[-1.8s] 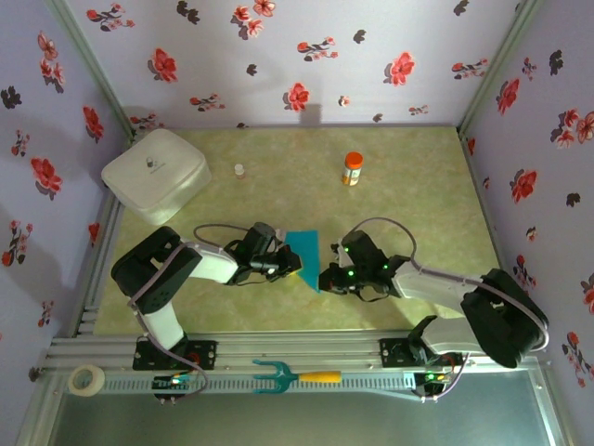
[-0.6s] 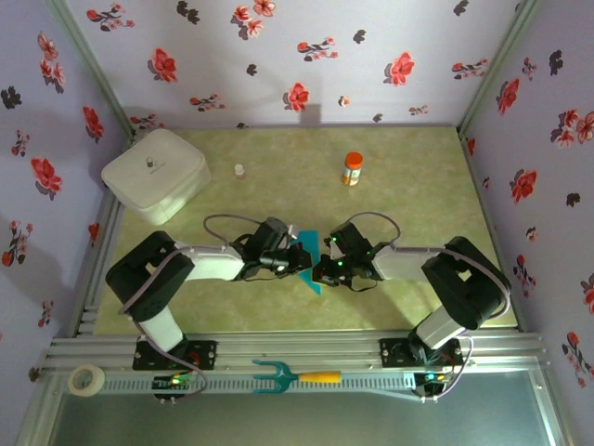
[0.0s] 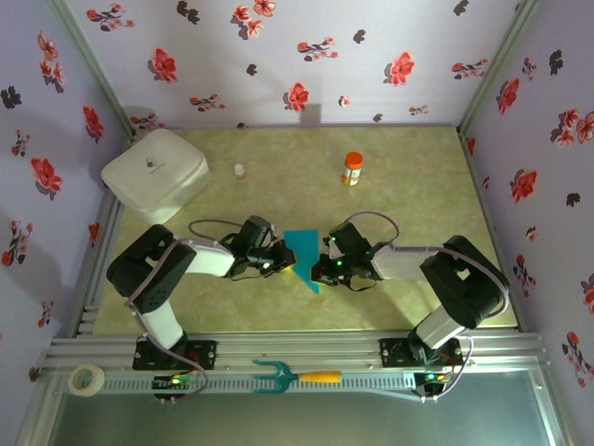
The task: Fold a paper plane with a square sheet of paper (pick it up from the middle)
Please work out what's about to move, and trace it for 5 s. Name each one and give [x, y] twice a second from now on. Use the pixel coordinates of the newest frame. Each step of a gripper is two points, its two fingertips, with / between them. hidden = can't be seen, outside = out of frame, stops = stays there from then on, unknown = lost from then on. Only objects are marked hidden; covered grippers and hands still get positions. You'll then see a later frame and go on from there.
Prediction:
robot's left gripper: [295, 262]/[296, 261] [281, 256]/[282, 255] [295, 253]/[295, 253] [300, 261]/[300, 261] [300, 261]/[300, 261] [299, 261]/[300, 261] [296, 260]/[296, 260] [296, 258]/[297, 258] [296, 258]/[296, 258] [297, 259]/[297, 259] [293, 254]/[298, 251]
robot's right gripper: [313, 279]/[313, 279] [313, 278]/[313, 279] [313, 278]/[314, 278] [313, 277]/[314, 277] [309, 284]/[309, 284] [317, 292]/[318, 292] [329, 283]/[333, 284] [332, 262]/[341, 264] [339, 256]/[349, 260] [344, 251]/[355, 256] [326, 248]/[338, 251]

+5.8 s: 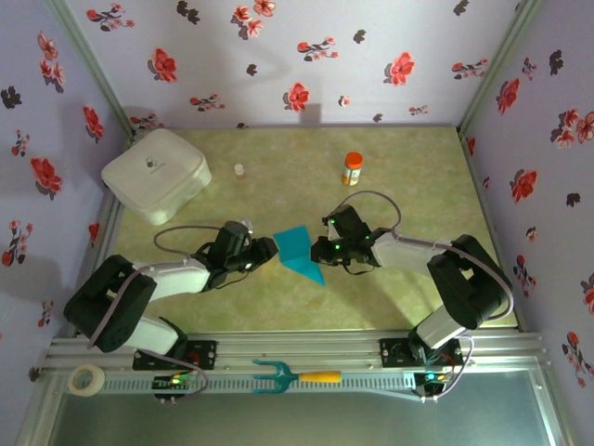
robot's left gripper: [269, 253]/[277, 248] [275, 251]/[285, 242] [280, 247]/[289, 238] [276, 247]/[287, 236] [282, 245]/[290, 238] [285, 241]/[287, 239] [280, 237]/[280, 236] [279, 238]/[280, 238] [279, 238]/[279, 238] [279, 238]/[279, 238] [272, 244]/[280, 236]
robot's right gripper: [312, 256]/[315, 256] [313, 249]/[314, 250] [312, 249]/[312, 249] [314, 247]/[315, 247] [315, 248]/[315, 248] [315, 248]/[316, 248] [326, 243]/[337, 244] [302, 277]/[311, 266] [299, 268]/[307, 259] [299, 267]/[304, 262] [300, 266]/[302, 264]

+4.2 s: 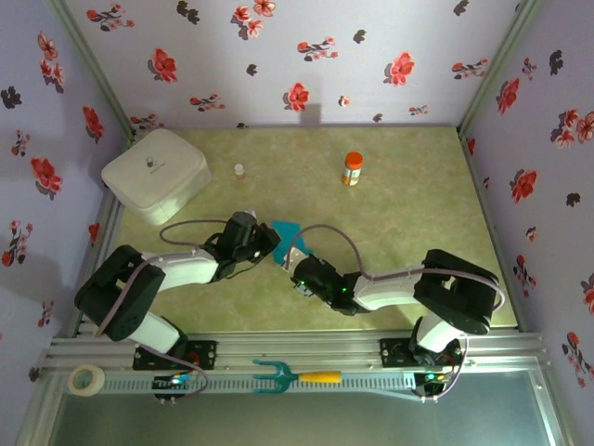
robot's left gripper: [279, 238]/[279, 238] [277, 241]/[281, 237] [270, 245]/[277, 237] [271, 242]/[276, 237] [274, 240]/[275, 240] [274, 240]/[275, 240] [274, 241]/[275, 240] [267, 245]/[276, 236] [261, 243]/[271, 233] [261, 244]/[271, 234] [266, 243]/[270, 239]

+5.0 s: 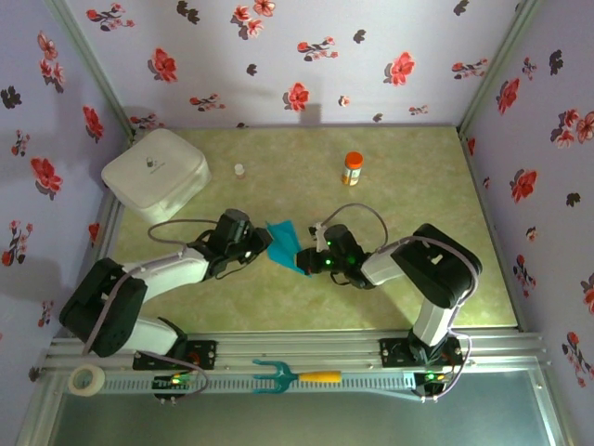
robot's left gripper: [266, 243]/[270, 239] [276, 246]/[277, 245] [277, 247]/[278, 246] [278, 250]/[279, 249] [279, 250]/[279, 250] [280, 251]/[280, 251] [279, 252]/[280, 252] [279, 253]/[280, 252] [283, 244]/[284, 243] [293, 240]/[293, 240] [293, 243]/[294, 242]

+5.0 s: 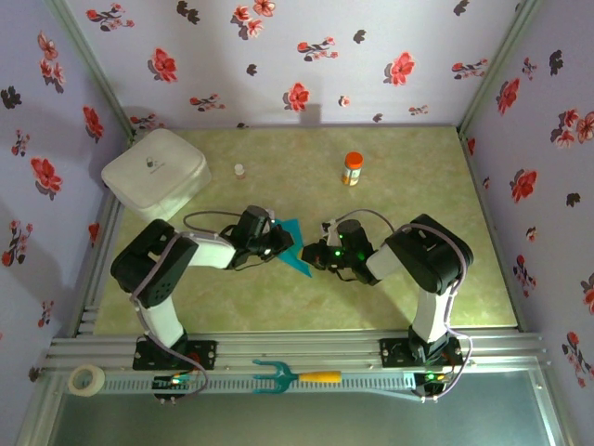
robot's right gripper: [299, 256]/[299, 256] [299, 256]/[300, 256] [299, 256]/[300, 256] [298, 255]/[300, 257] [302, 261]/[305, 263] [302, 263]/[306, 265] [306, 267]/[307, 267] [309, 270]/[310, 271] [308, 272]/[310, 272] stops

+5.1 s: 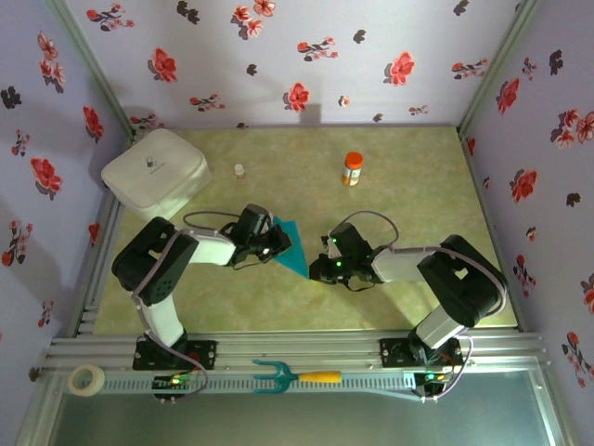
robot's right gripper: [310, 277]/[311, 277] [314, 281]/[316, 281] [299, 257]/[299, 257] [289, 257]/[289, 257] [292, 262]/[293, 262] [293, 261]/[293, 261] [292, 265]/[292, 266] [294, 266]/[295, 266] [296, 269]/[297, 269] [307, 279]/[307, 279] [297, 258]/[297, 258]

